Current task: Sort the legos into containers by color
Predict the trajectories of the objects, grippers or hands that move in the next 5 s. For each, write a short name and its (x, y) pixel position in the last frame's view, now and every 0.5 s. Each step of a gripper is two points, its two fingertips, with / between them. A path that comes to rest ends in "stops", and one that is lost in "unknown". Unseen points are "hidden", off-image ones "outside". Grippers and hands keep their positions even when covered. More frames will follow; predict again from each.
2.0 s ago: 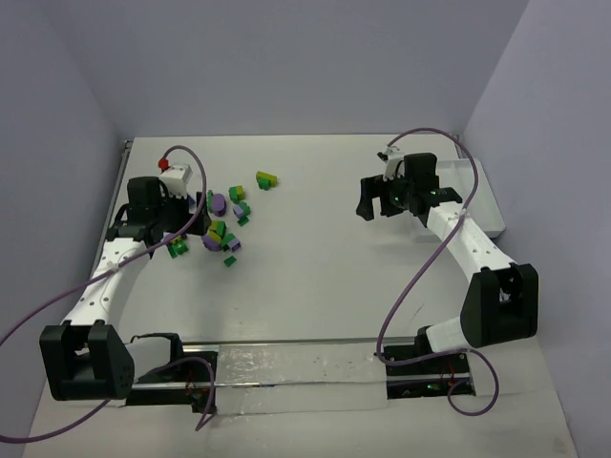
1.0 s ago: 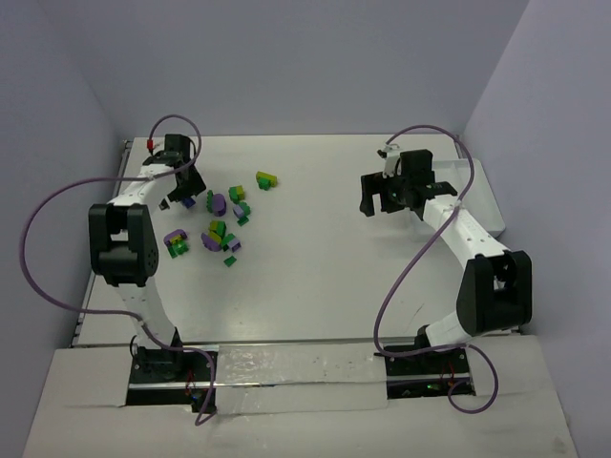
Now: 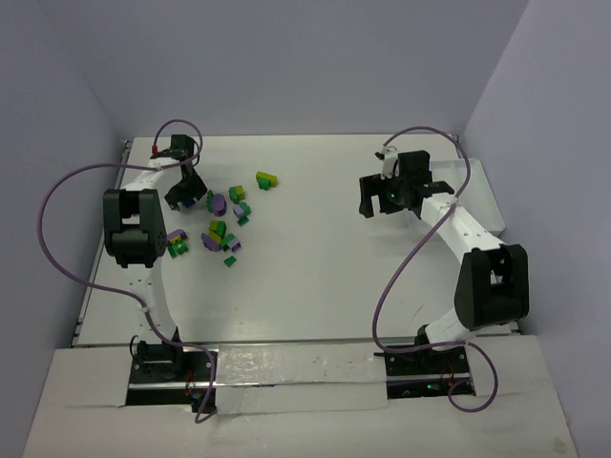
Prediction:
dark purple flat brick: (188, 202) (209, 197) (229, 191) (247, 189) (256, 197) (265, 204) (266, 204) (267, 203) (262, 195) (254, 179) (249, 172)
small green square brick: hidden hidden hidden (253, 191) (262, 199) (271, 206) (271, 206) hidden hidden hidden hidden
robot's left gripper: (178, 209)/(197, 199) (184, 207)/(193, 202) (194, 189)/(204, 186) (250, 208)/(252, 205) (263, 217)/(263, 215) (266, 217)/(266, 216) (266, 215)/(268, 213) (268, 214)/(269, 211) (251, 197)/(254, 194) (244, 181)/(250, 180) (245, 183)/(252, 182)
robot's right gripper: (360, 210)/(387, 204) (360, 212)/(386, 205) (354, 204)/(379, 196) (322, 193)/(339, 166) (282, 225)/(293, 193) (272, 218)/(283, 187) (273, 212)/(282, 190) (272, 210)/(278, 197) (301, 220)/(306, 208) (441, 191)/(452, 185) (472, 189)/(483, 185)

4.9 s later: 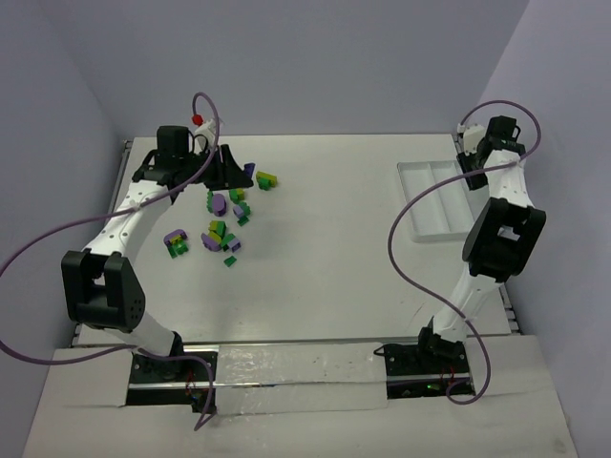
dark purple flat brick: (249, 171) (249, 174) (248, 175) (258, 201) (268, 228) (270, 243) (272, 248) (273, 245) (378, 209) (455, 182) (448, 181)
robot's left gripper: (246, 183)/(253, 182) (246, 185)/(253, 185) (245, 187)/(252, 186) (257, 198)/(261, 200) (265, 236)/(264, 239) (270, 249)/(267, 252) (273, 253)/(270, 256) (272, 251)/(268, 258) (230, 184)/(250, 200) (207, 174)/(236, 180) (214, 183)/(241, 189)
robot's right gripper: (471, 188)/(482, 184) (471, 192)/(482, 188) (470, 192)/(492, 184) (374, 166)/(393, 147) (315, 218)/(313, 188) (291, 250)/(279, 225) (278, 250)/(272, 239) (281, 245)/(279, 241) (402, 184)/(404, 180) (461, 178)/(464, 177) (450, 177)/(453, 176)

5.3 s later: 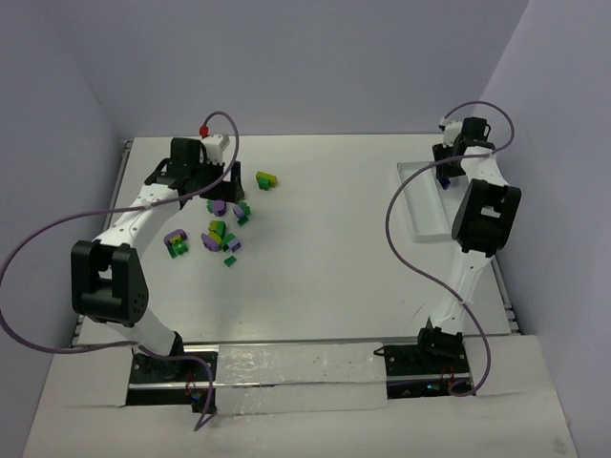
light purple oval brick: (219, 204) (219, 204) (219, 204) (219, 204) (220, 198) (239, 190) (272, 189) (282, 194) hidden hidden (290, 207)
long green flat brick: (210, 200) (210, 200) (210, 200) (210, 200) hidden hidden (267, 178) (276, 183) hidden hidden (285, 196)
robot's left gripper: (217, 189)/(243, 194) (204, 200)/(228, 201) (199, 199)/(222, 196) (203, 206)/(226, 204) (207, 205)/(223, 204) (230, 172)/(245, 176) (265, 189)/(279, 197) (272, 193)/(286, 201) (273, 196)/(286, 204) (270, 196)/(286, 206) (250, 188)/(274, 199)
robot's right gripper: (436, 177)/(450, 175) (427, 171)/(454, 166) (412, 147)/(442, 141) (393, 150)/(422, 143) (364, 152)/(390, 147) (319, 164)/(337, 165) (290, 171)/(304, 174) (275, 185)/(289, 189) (275, 194)/(286, 198) (276, 199)/(282, 201) (289, 202)/(294, 203)

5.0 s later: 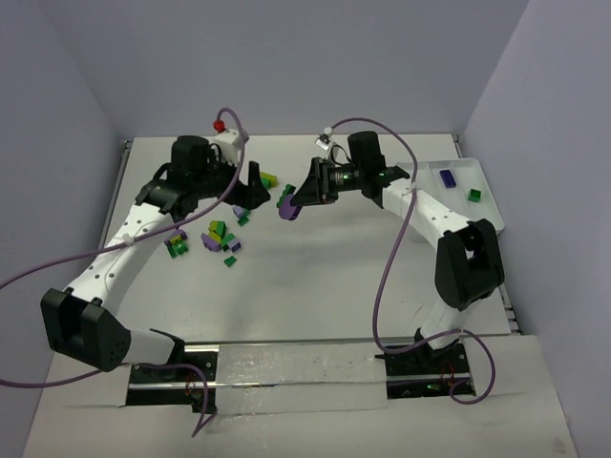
light purple oval brick: (290, 207) (296, 211) (286, 216) (286, 215) (287, 215) (373, 184) (435, 173) (448, 177) (445, 179) (440, 180) hidden
long green flat brick: (285, 196) (291, 200) (279, 204) (276, 201) (273, 198) (264, 194) (263, 189) (266, 186) (270, 185) (276, 183) (284, 190)
robot's left gripper: (246, 186)/(270, 196) (248, 182)/(267, 186) (269, 192)/(285, 196) (280, 195)/(285, 196) (276, 190)/(279, 191) (256, 181)/(260, 182) (269, 179)/(272, 181) (266, 176)/(270, 177) (263, 175)/(266, 176) (278, 173)/(280, 174) (280, 177)/(281, 177)
robot's right gripper: (290, 203)/(295, 203) (295, 207)/(301, 206) (284, 212)/(291, 210) (284, 211)/(291, 209) (286, 210)/(293, 209) (347, 186)/(355, 186) (444, 163)/(455, 161) (443, 179)/(454, 177) (431, 174)/(457, 169) (367, 150)/(387, 143) (308, 180)/(315, 175)

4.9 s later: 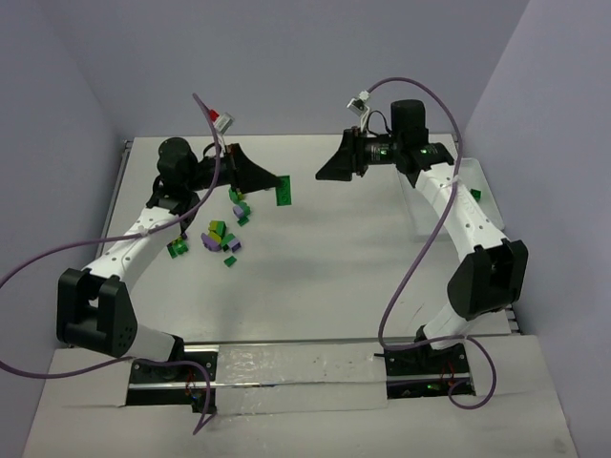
long green flat brick: (284, 191) (284, 186) (303, 181) (383, 172) (476, 185) (478, 183) (479, 181) hidden hidden hidden hidden
robot's left gripper: (281, 179)/(281, 180) (280, 174)/(280, 175) (280, 173)/(280, 175) (238, 153)/(260, 156) (225, 160)/(251, 163) (223, 159)/(250, 164) (218, 158)/(246, 163) (178, 194)/(206, 199) (158, 232)/(180, 241) (164, 231)/(185, 246) (170, 231)/(187, 247)
robot's right gripper: (315, 176)/(322, 170) (290, 188)/(294, 182) (283, 189)/(283, 189) (401, 172)/(404, 172) (477, 191)/(480, 191) (480, 182)/(483, 182) (465, 176)/(486, 172) (433, 154)/(463, 145) (391, 167)/(419, 156) (387, 168)/(414, 158) (383, 172)/(411, 162)

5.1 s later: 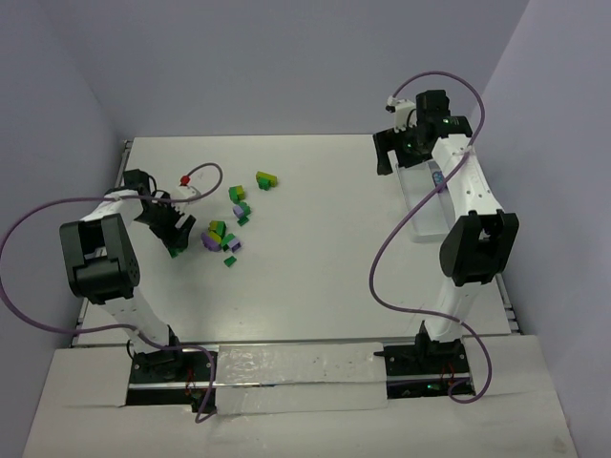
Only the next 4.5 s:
purple arch, lime and green brick stack: (177, 241) (177, 241) (193, 227) (237, 214) (278, 220) (282, 220) (284, 219) (289, 212) (297, 201) (305, 189)
robot's left gripper: (172, 230)/(187, 245) (174, 234)/(188, 249) (178, 229)/(189, 241) (258, 202)/(261, 225) (277, 210)/(279, 233) (282, 207)/(286, 231) (285, 208)/(288, 231) (282, 200)/(290, 231) (251, 175)/(274, 195) (278, 188)/(301, 193)
robot's right gripper: (378, 173)/(405, 163) (348, 191)/(371, 183) (336, 193)/(358, 190) (315, 190)/(329, 192) (285, 210)/(298, 209) (278, 207)/(291, 209) (276, 208)/(284, 210) (277, 209)/(282, 210) (317, 182)/(323, 184) (307, 178)/(316, 180)

